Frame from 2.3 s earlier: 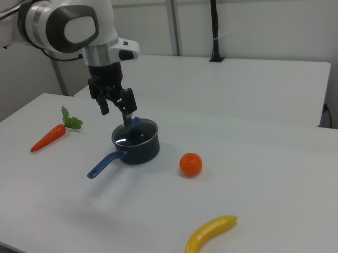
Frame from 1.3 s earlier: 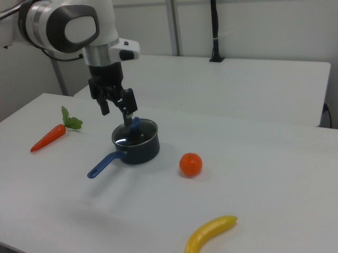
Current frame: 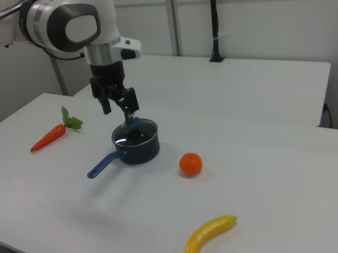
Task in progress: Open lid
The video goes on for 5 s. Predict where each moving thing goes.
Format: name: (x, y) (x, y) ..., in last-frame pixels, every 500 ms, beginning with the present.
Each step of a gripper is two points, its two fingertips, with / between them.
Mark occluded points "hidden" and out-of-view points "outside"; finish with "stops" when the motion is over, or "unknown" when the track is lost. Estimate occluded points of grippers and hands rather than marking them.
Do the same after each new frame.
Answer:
glass lid with blue knob: (135, 132) (135, 132) (135, 132) (135, 132) (135, 132) (135, 132) (135, 133) (135, 130) (134, 126) (149, 134) (166, 143)
gripper: (130, 124)/(110, 114) (134, 120)/(120, 108) (132, 117)/(132, 100) (130, 125)/(130, 111) (132, 128)/(132, 114) (133, 130)/(133, 117) (134, 132)/(134, 121) (135, 131)/(135, 122) (135, 122)/(133, 114) (154, 124)/(148, 117) (174, 136)/(164, 128)

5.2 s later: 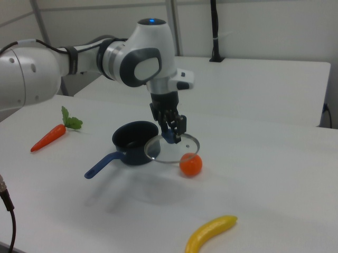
glass lid with blue knob: (172, 147) (165, 161) (159, 175) (156, 184) (157, 186) (157, 188) stops
gripper: (178, 142)/(167, 135) (164, 162)/(153, 153) (162, 176)/(150, 167) (161, 180)/(150, 171) (162, 182)/(151, 173) (163, 183)/(152, 175) (163, 186)/(151, 177) (166, 183)/(148, 171) (157, 154)/(138, 143) (134, 130)/(113, 122) (128, 126)/(107, 118)

